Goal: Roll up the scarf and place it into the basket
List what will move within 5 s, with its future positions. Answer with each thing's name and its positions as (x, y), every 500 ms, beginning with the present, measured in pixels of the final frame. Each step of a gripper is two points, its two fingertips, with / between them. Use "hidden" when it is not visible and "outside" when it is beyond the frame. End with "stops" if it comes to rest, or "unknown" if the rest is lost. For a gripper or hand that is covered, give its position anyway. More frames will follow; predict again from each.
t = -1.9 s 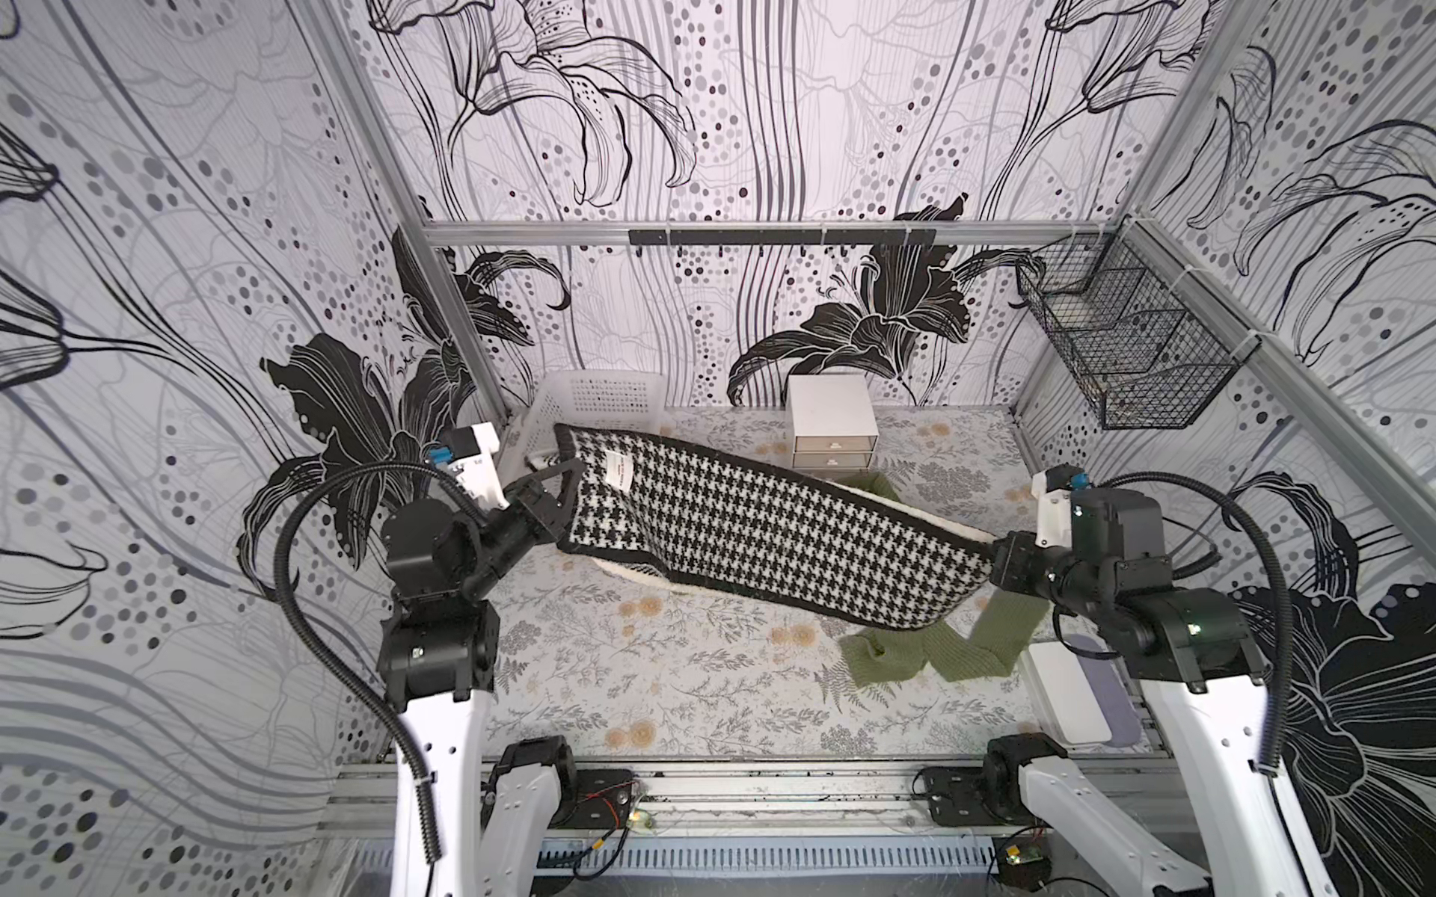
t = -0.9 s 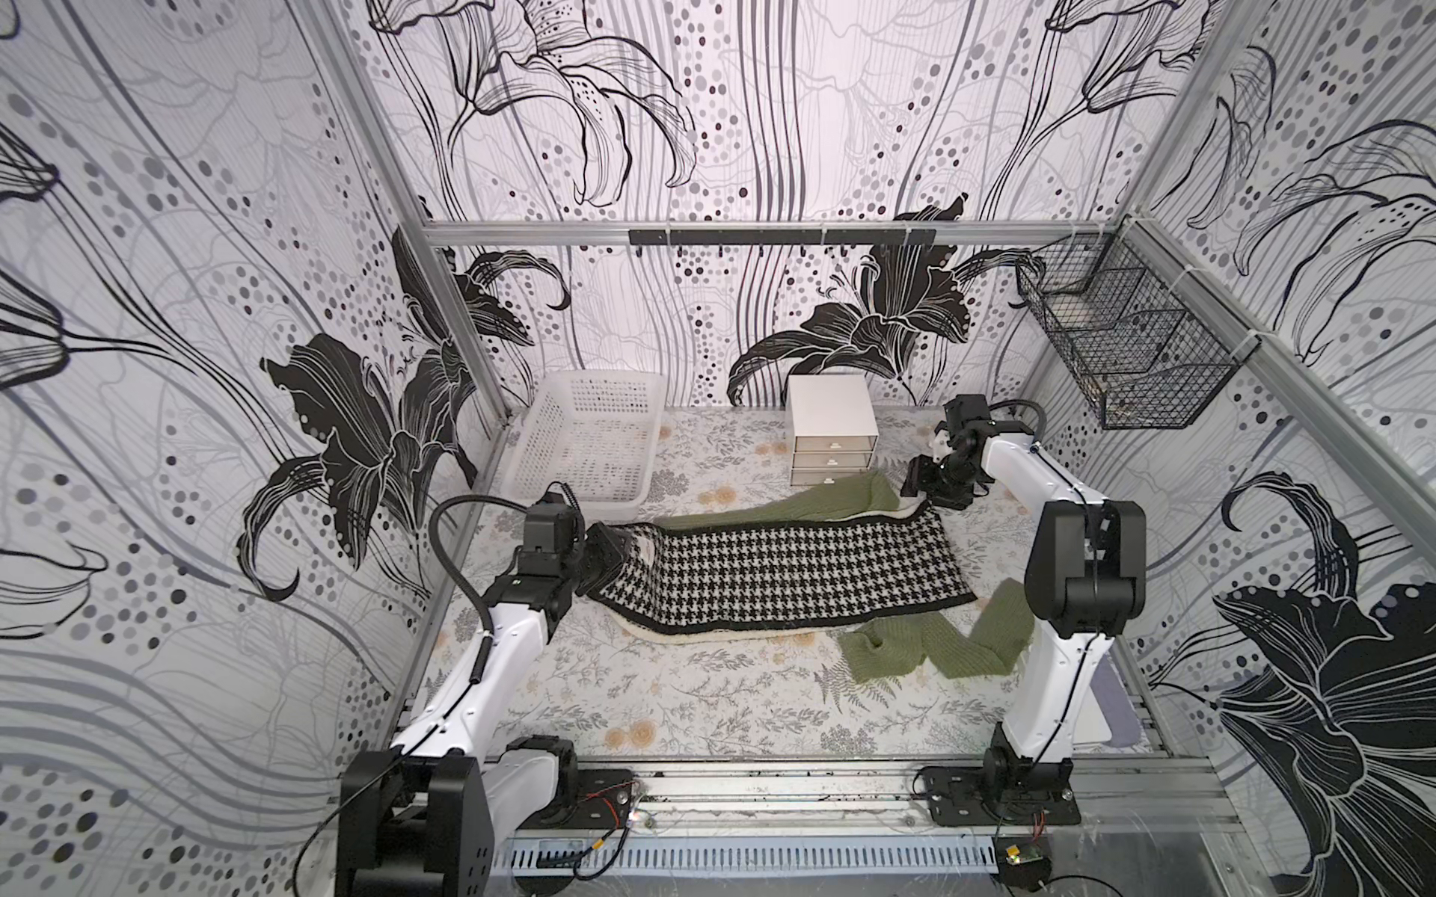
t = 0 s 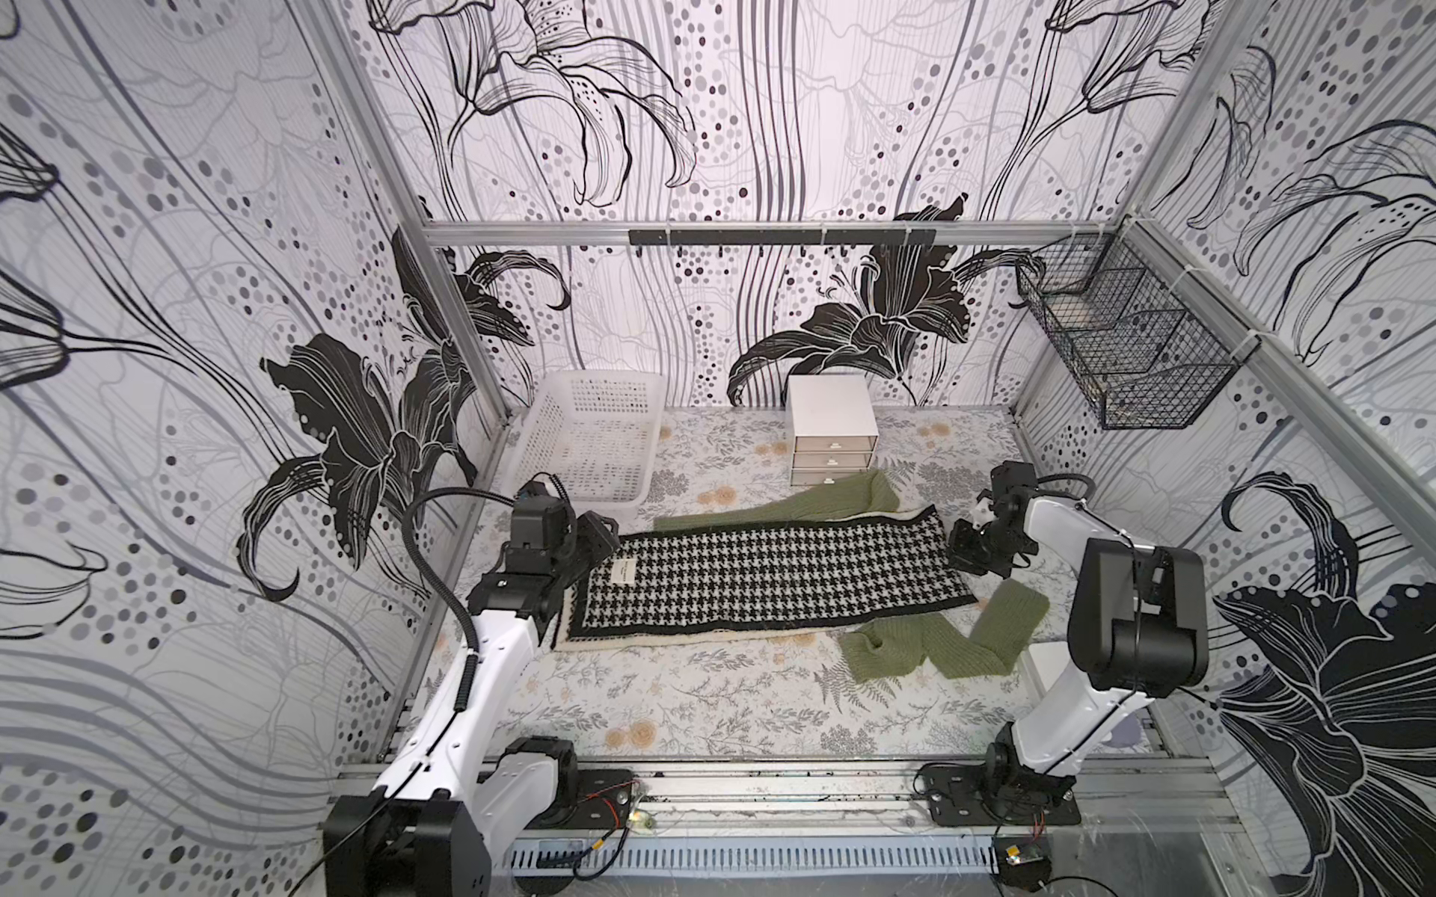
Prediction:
black and white patterned scarf: (774, 574) (770, 576) (721, 590) (705, 593) (696, 569) (679, 568) (675, 571) (695, 583) (727, 601) stops
robot's left gripper: (600, 538)/(618, 524) (579, 520)/(602, 500) (555, 520)/(586, 492) (654, 592)/(675, 578) (654, 535)/(655, 534) (594, 540)/(595, 540) (536, 555)/(583, 519) (558, 567)/(606, 533) (650, 594)/(701, 576) (681, 565)/(686, 563) (675, 573)/(676, 573)
robot's right gripper: (950, 564)/(951, 564) (930, 527)/(931, 527) (649, 591)/(692, 575) (773, 546)/(819, 543) (790, 556)/(835, 555) (774, 561)/(817, 559) (745, 575)/(784, 570) (826, 615)/(828, 615) (844, 629)/(846, 629) (804, 605)/(805, 605) (807, 592)/(808, 592)

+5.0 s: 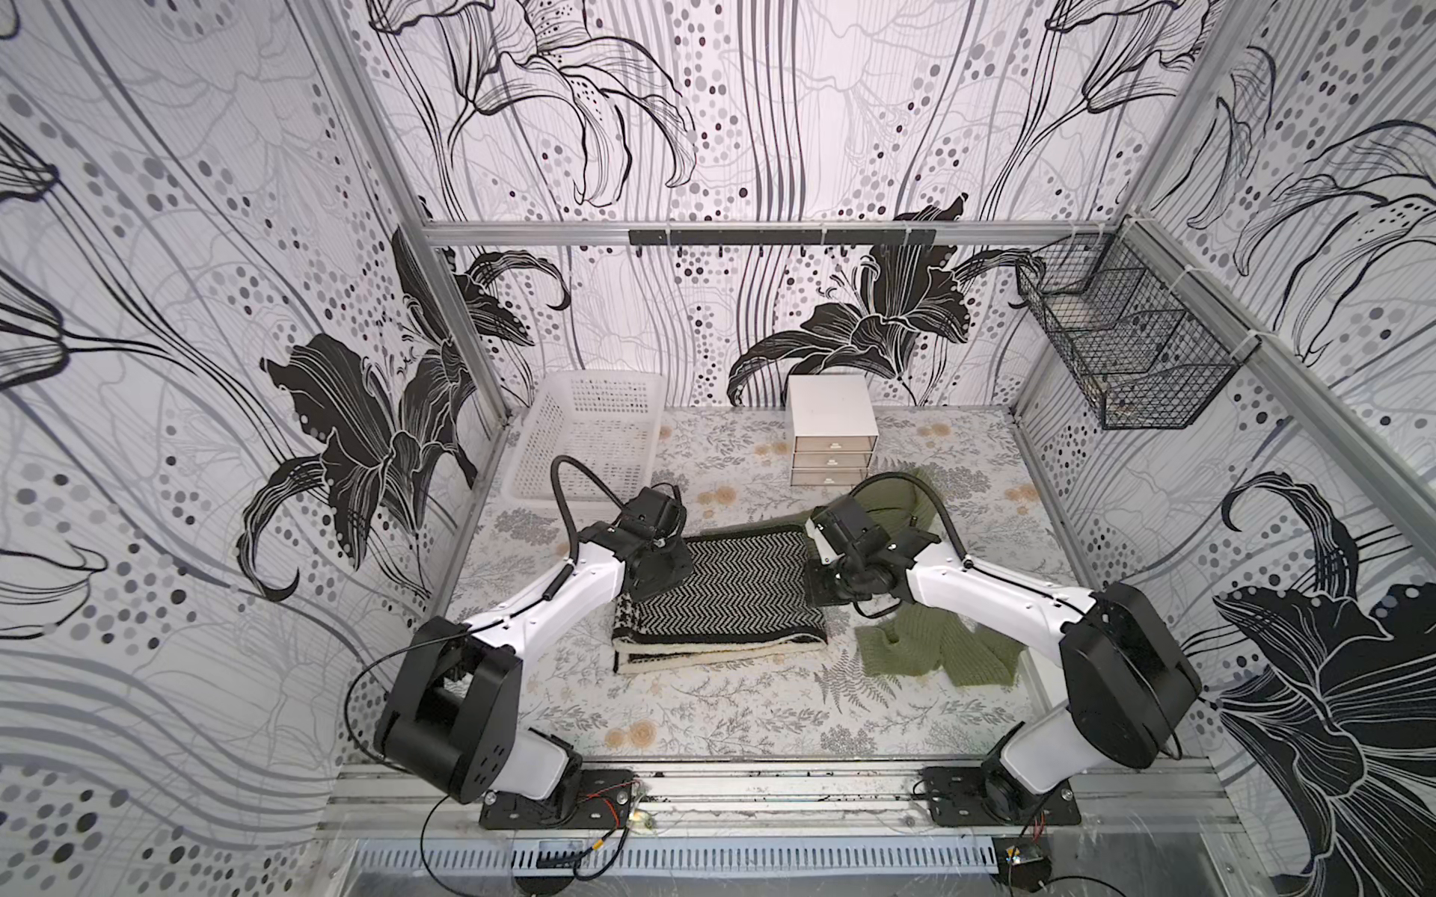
black and white patterned scarf: (720, 599) (722, 597) (720, 599) (722, 599) (722, 599) (703, 606) (728, 629) (752, 631) (755, 629) (748, 626) (735, 622)
robot's left gripper: (675, 574)/(676, 573) (637, 615)/(638, 614) (681, 539)/(681, 539) (755, 546)/(756, 546) (766, 552)/(767, 552) (751, 547)/(752, 547) (773, 582)/(774, 582) (809, 615)/(810, 615) (815, 602)/(816, 602) (800, 597)/(801, 597) (790, 594)/(792, 594)
robot's right gripper: (807, 592)/(808, 592) (804, 631)/(805, 631) (786, 548)/(787, 548) (797, 536)/(810, 536) (805, 585)/(815, 585) (768, 596)/(769, 595) (830, 649)/(831, 649) (849, 623)/(850, 623) (842, 611)/(843, 611) (834, 606)/(835, 607) (797, 621)/(798, 622)

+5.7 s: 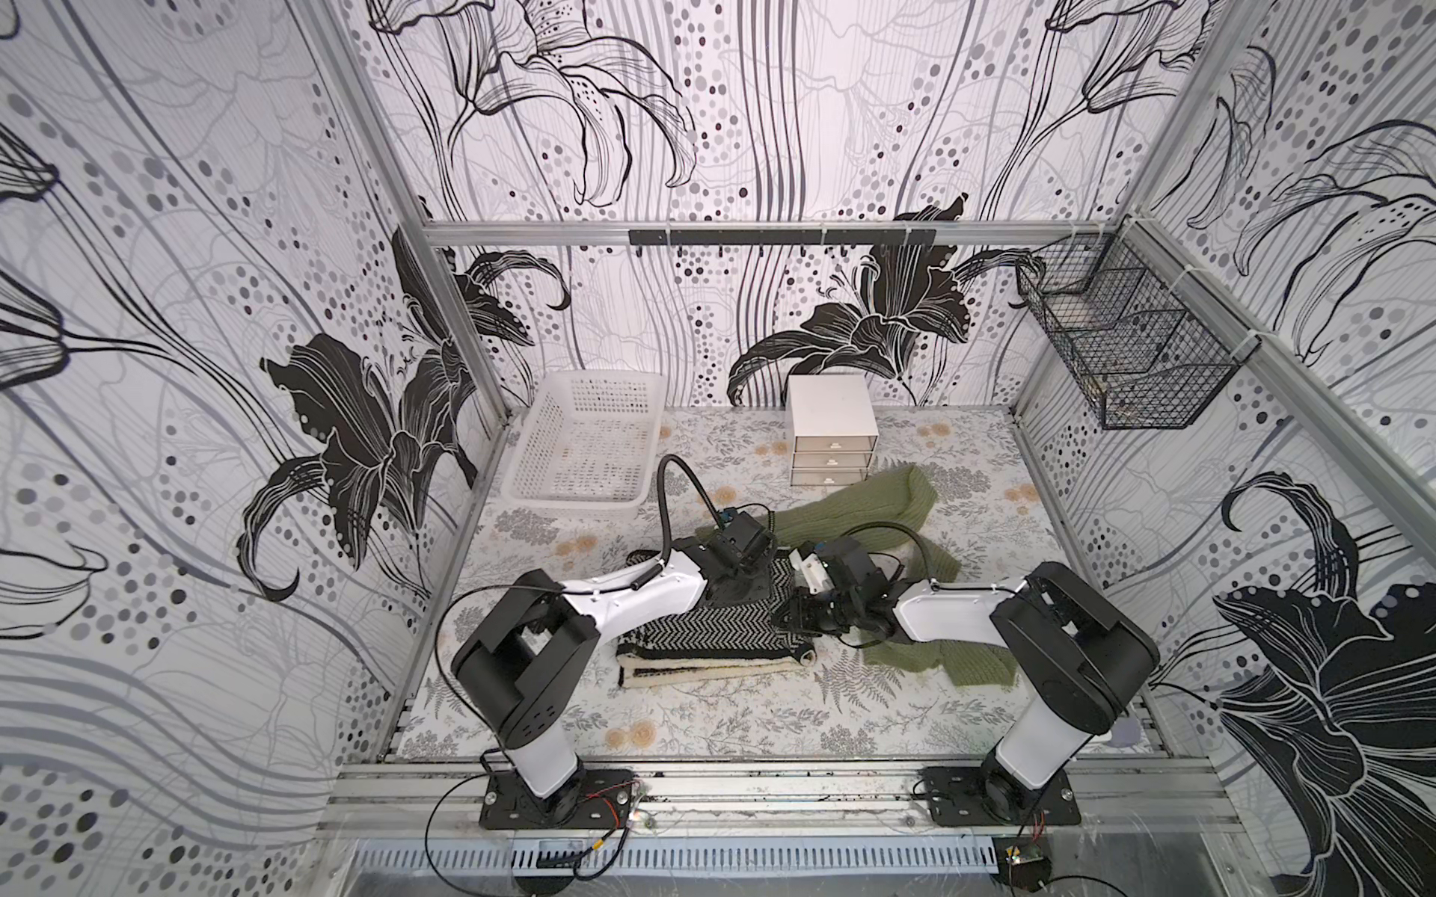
black and white patterned scarf: (716, 617) (716, 617) (716, 614) (716, 611) (716, 608) (718, 609) (741, 621) stops
robot's left gripper: (748, 586)/(750, 586) (755, 589)/(777, 585) (762, 581)/(763, 580) (758, 574)/(759, 574) (757, 574)/(758, 573) (760, 573)/(761, 573) (751, 581)/(777, 576) (802, 595)/(819, 593) (809, 600)/(810, 599) (788, 600)/(789, 600) (787, 601)/(788, 601)
robot's right gripper: (774, 622)/(775, 622) (775, 622)/(775, 622) (777, 618)/(789, 620) (813, 618)/(833, 619) (795, 617)/(817, 619) (786, 616)/(786, 616) (829, 633)/(832, 633) (839, 632)/(841, 632) (833, 633)/(837, 633) (844, 613)/(869, 613) (815, 613)/(835, 616)

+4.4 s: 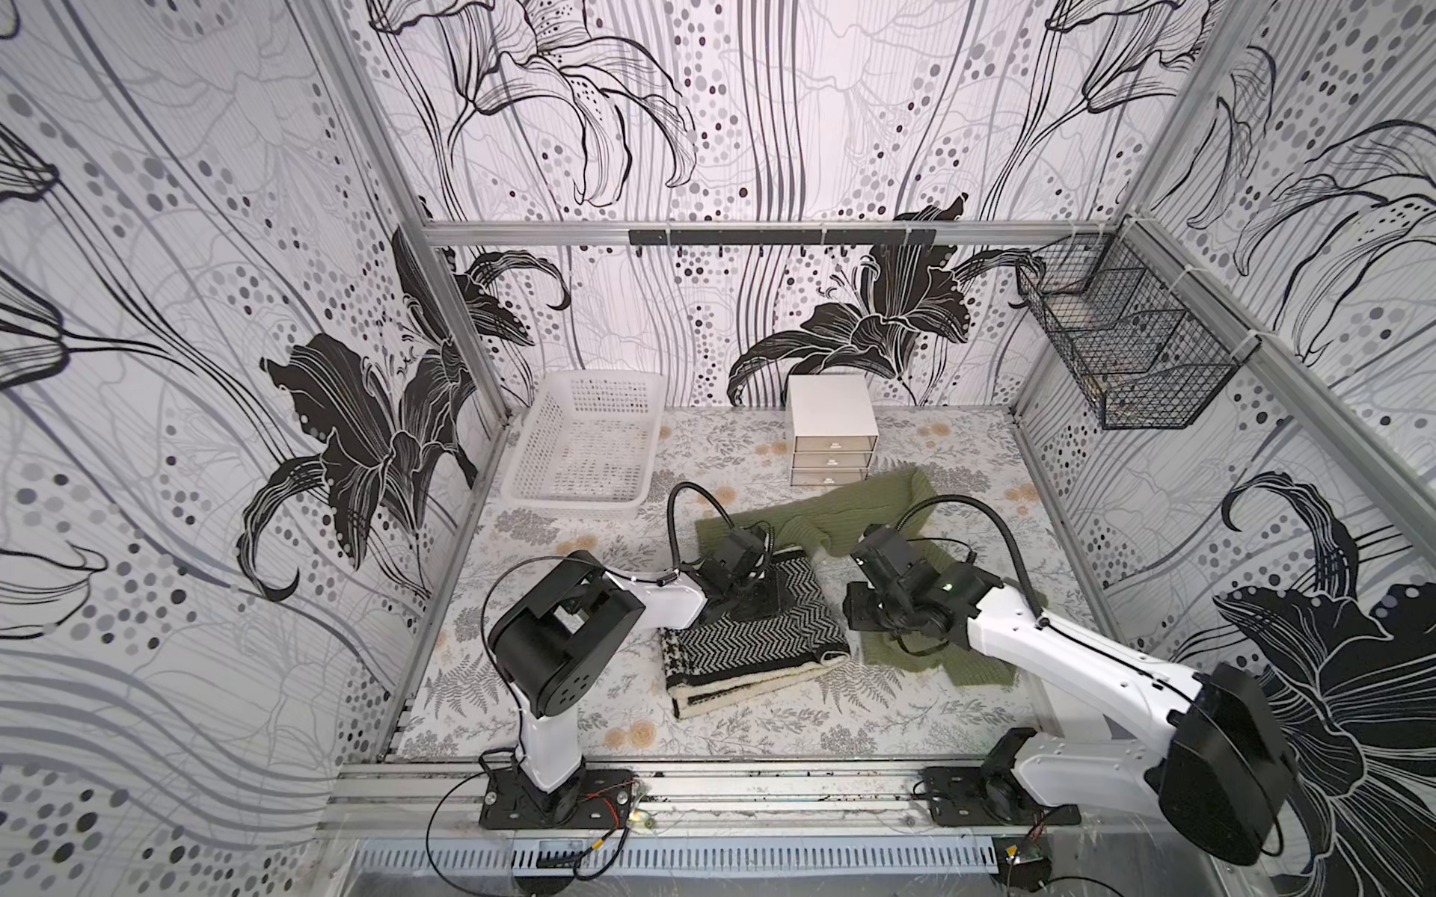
robot's right gripper: (844, 610)/(868, 610) (821, 612)/(842, 614) (791, 611)/(807, 615) (802, 602)/(820, 607) (807, 597)/(826, 599) (794, 621)/(809, 626) (775, 605)/(787, 612) (780, 618)/(781, 618) (820, 607)/(822, 607) (826, 612)/(828, 612) (818, 614)/(836, 611)

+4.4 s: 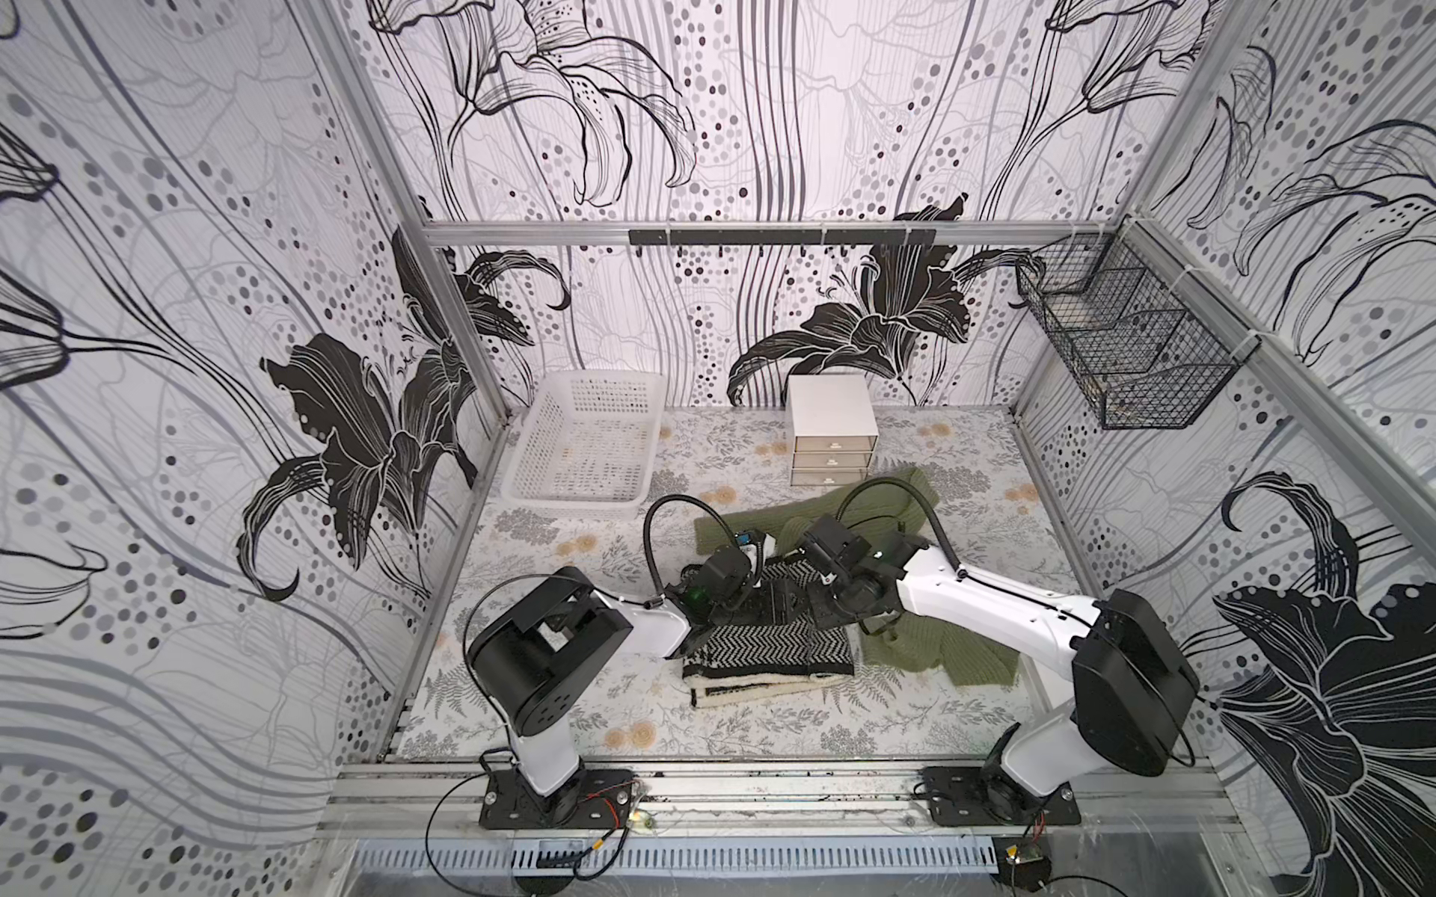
black and white patterned scarf: (770, 628) (770, 626) (770, 624) (760, 617) (749, 612) (746, 607) (749, 608) (758, 617) (767, 629) stops
robot's left gripper: (787, 601)/(809, 599) (809, 598)/(810, 598) (805, 600)/(806, 600) (802, 599)/(803, 599) (793, 595)/(794, 595) (790, 592)/(790, 592) (772, 591)/(782, 588) (756, 594)/(789, 586) (776, 600)/(810, 594) (810, 609)/(811, 609) (802, 615)/(803, 615)
robot's right gripper: (826, 612)/(829, 611) (822, 614)/(831, 613) (863, 598)/(890, 596) (818, 623)/(843, 623) (805, 617)/(833, 623) (796, 603)/(817, 614) (808, 610)/(809, 610) (833, 625)/(835, 626) (833, 627)/(835, 627) (831, 628)/(833, 628) (826, 625)/(847, 625)

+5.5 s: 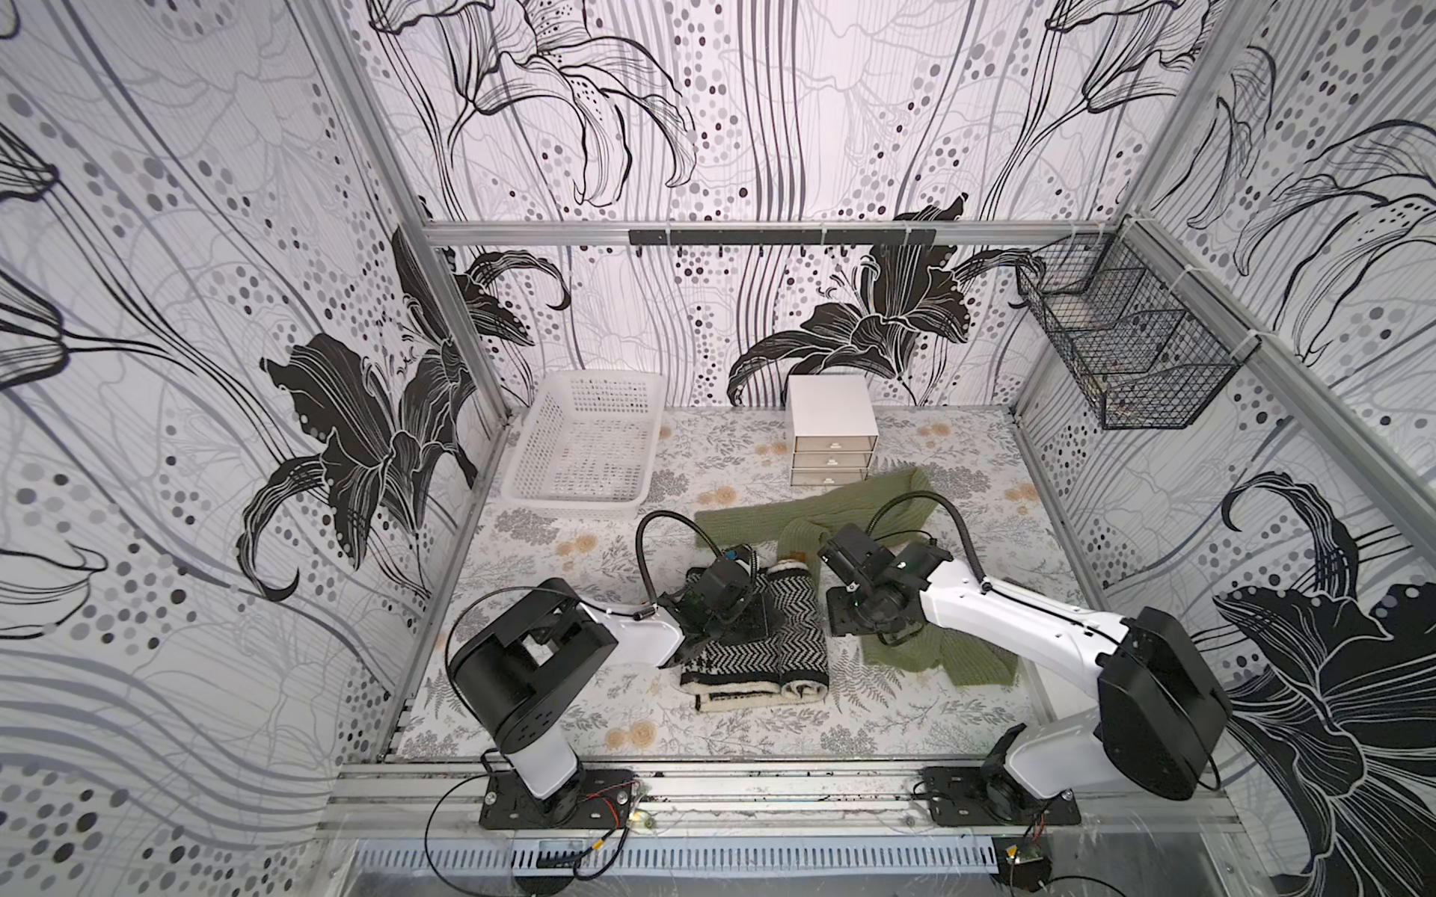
black and white patterned scarf: (756, 637) (747, 621) (743, 614) (740, 612) (747, 612) (758, 623) (764, 627) (753, 623) (749, 619) (752, 619) (764, 629)
robot's left gripper: (779, 618)/(779, 618) (769, 613)/(770, 613) (769, 608)/(770, 608) (766, 604)/(766, 603) (750, 603)/(779, 590) (742, 607)/(784, 590) (789, 616)/(793, 615) (750, 622)/(751, 621) (756, 618)/(757, 617) (755, 618)/(756, 617) (737, 617)/(772, 601)
robot's right gripper: (832, 623)/(864, 621) (788, 637)/(816, 639) (790, 625)/(813, 633) (779, 613)/(783, 615) (790, 608)/(792, 609) (811, 628)/(813, 628) (811, 621)/(813, 621) (815, 619)/(842, 619) (785, 620)/(812, 621) (764, 610)/(773, 612) (792, 606)/(795, 606)

